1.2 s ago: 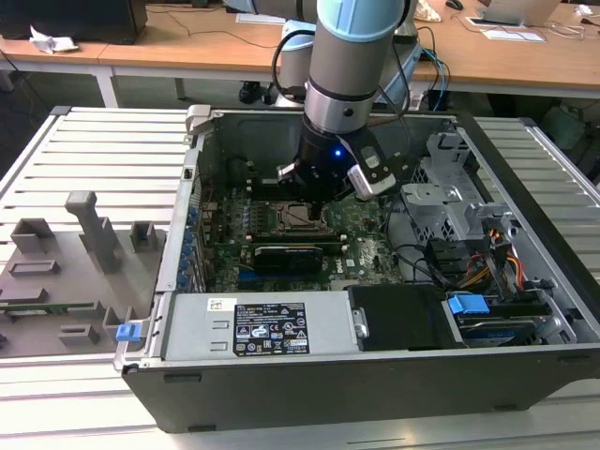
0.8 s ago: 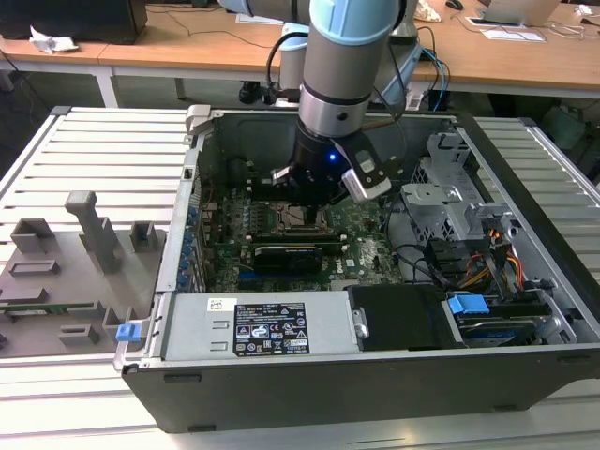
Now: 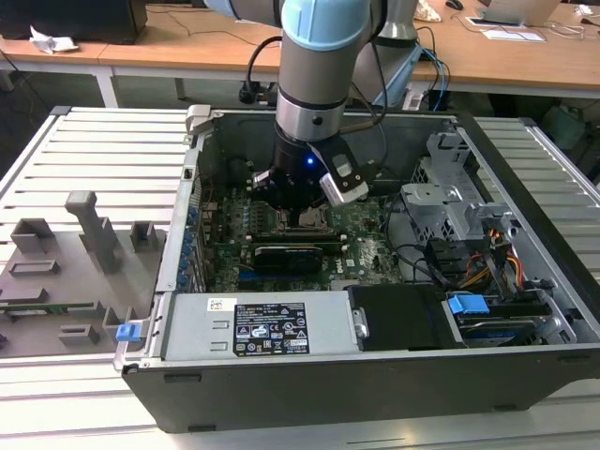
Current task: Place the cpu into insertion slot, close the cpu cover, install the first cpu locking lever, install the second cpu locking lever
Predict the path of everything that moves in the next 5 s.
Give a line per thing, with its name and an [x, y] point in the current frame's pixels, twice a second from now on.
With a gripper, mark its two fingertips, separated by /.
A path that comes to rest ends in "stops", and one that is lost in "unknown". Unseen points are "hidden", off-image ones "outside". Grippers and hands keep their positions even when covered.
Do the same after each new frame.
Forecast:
gripper: [294, 224]/[293, 224] [293, 226]/[293, 226] [290, 228]/[290, 228] [286, 228]/[286, 228] [284, 230]/[283, 230] [283, 233]/[282, 233] stops

